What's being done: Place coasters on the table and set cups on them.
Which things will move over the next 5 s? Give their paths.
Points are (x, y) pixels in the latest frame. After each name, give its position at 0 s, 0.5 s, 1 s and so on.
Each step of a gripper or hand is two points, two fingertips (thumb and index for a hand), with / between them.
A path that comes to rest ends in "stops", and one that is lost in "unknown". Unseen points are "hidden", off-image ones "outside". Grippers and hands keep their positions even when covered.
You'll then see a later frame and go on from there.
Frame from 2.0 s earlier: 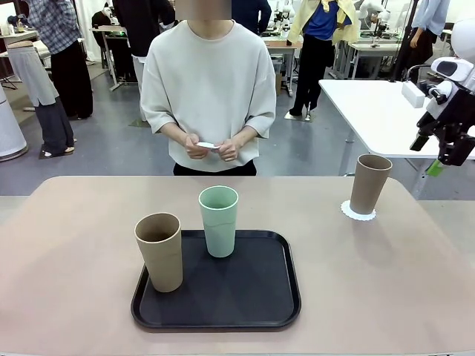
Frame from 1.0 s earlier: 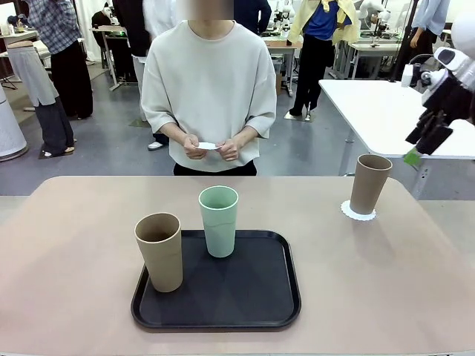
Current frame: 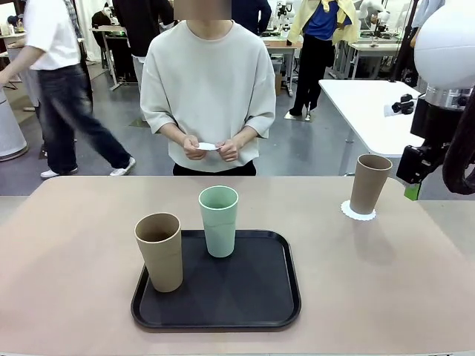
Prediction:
white scalloped paper coaster: (207, 147) (207, 147) (209, 147) (208, 147) (203, 148) (200, 147) (197, 146) (210, 145) (205, 144) (203, 144) (211, 143)
hand on the left: (197, 145)/(206, 152) (198, 145)/(206, 152) (199, 145)/(207, 152) (198, 145)/(206, 152) (193, 145)/(202, 153) (190, 144)/(198, 153) (189, 143)/(196, 151) (202, 142)/(207, 148) (200, 142)/(205, 148) (198, 142)/(205, 148) (206, 142)/(213, 147)
hand on the right: (216, 145)/(217, 151) (216, 145)/(218, 151) (217, 145)/(219, 151) (216, 145)/(218, 151) (220, 149)/(218, 155) (226, 170)/(227, 177) (232, 195)/(239, 203) (218, 142)/(215, 153) (213, 144)/(213, 150) (210, 142)/(211, 149) (217, 141)/(218, 147)
robot's right gripper: (449, 185)/(411, 197) (439, 194)/(420, 183) (441, 207)/(448, 180) (471, 211)/outside outside outside outside outside outside (426, 152)/(425, 144) (330, 166)/(326, 181)

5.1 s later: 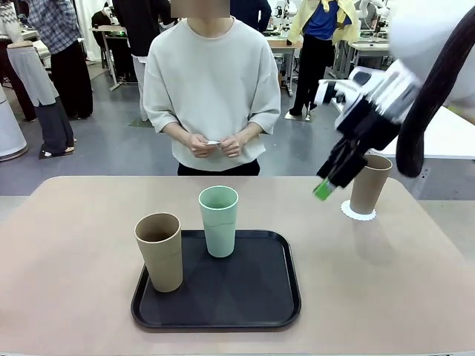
robot's right gripper: (321, 178)/(318, 195) (320, 191)/(321, 211) (318, 182)/(319, 204) (291, 196)/(292, 222) (253, 213)/(258, 237) (241, 217)/(247, 240) (241, 216)/(247, 240) (253, 203)/(255, 223) (250, 211)/(254, 230) (240, 216)/(245, 236) (237, 216)/(242, 237)

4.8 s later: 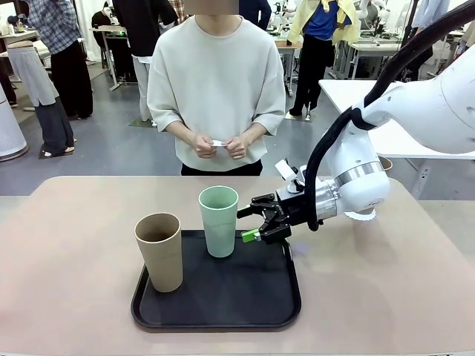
light green cup: (219, 221) (219, 221) (217, 221) (217, 221) (216, 220) (212, 217) (212, 218) (212, 220) (212, 222) (210, 222) (208, 215)
robot's right gripper: (237, 216)/(243, 237) (234, 217)/(238, 238) (227, 218)/(232, 239) (226, 217)/(230, 238) (224, 212)/(226, 233) (220, 214)/(222, 234) (219, 215)/(221, 235) (215, 220)/(217, 240) (211, 223)/(214, 243) (201, 232)/(201, 235) (203, 223)/(206, 240)

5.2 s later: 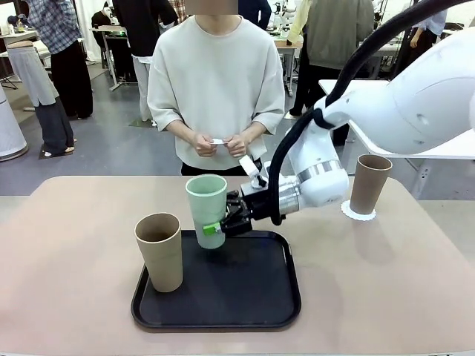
light green cup: (208, 211) (197, 151) (198, 150) (205, 151) (213, 153) (222, 159) (222, 163) (221, 166) (220, 170) (219, 174) (218, 176)
robot's right gripper: (200, 210)/(203, 226) (194, 159)/(193, 171) (194, 159)/(193, 171) (224, 136)/(221, 143) (212, 152)/(210, 159) (215, 164)/(218, 174) (216, 169)/(218, 179) (216, 169)/(217, 180) (213, 174)/(215, 187) (213, 177)/(214, 190) (211, 178)/(213, 191)

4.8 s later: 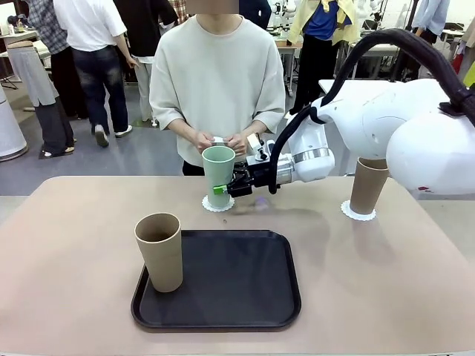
robot's right gripper: (212, 178)/(214, 191) (211, 177)/(212, 190) (211, 178)/(212, 190) (212, 178)/(212, 190) (213, 178)/(214, 190) (217, 183)/(217, 195) (221, 189)/(221, 200) (229, 185)/(229, 198) (251, 175)/(251, 189) (277, 166)/(280, 184) (304, 147)/(302, 166)

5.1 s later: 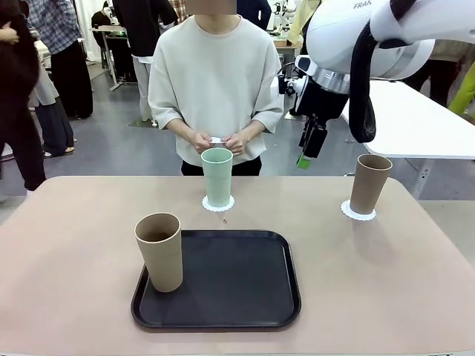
white scalloped paper coaster: (216, 141) (217, 142) (217, 142) (218, 143) (219, 144) (219, 144) (214, 146) (206, 148) (110, 190) (85, 211) (85, 211)
hand on the left: (212, 139)/(213, 145) (212, 140)/(214, 146) (213, 141)/(215, 146) (214, 141)/(216, 146) (215, 142)/(217, 147) (216, 142)/(218, 147) (209, 144)/(212, 149) (197, 146)/(203, 151) (103, 185)/(97, 182) (86, 200)/(78, 194) (134, 169)/(128, 169)
hand on the right: (221, 139)/(224, 145) (221, 140)/(224, 146) (222, 141)/(225, 147) (223, 142)/(226, 147) (224, 142)/(227, 148) (226, 143)/(229, 148) (223, 144)/(227, 149) (217, 145)/(222, 150) (215, 145)/(221, 150) stops
robot's right gripper: (303, 147)/(301, 166) (300, 151)/(298, 170) (300, 151)/(298, 170) (342, 128)/(314, 142) (389, 165)/(357, 154) (396, 155)/(386, 129) (440, 180)/(435, 154) (453, 176)/(459, 149) (431, 179)/(436, 153) stops

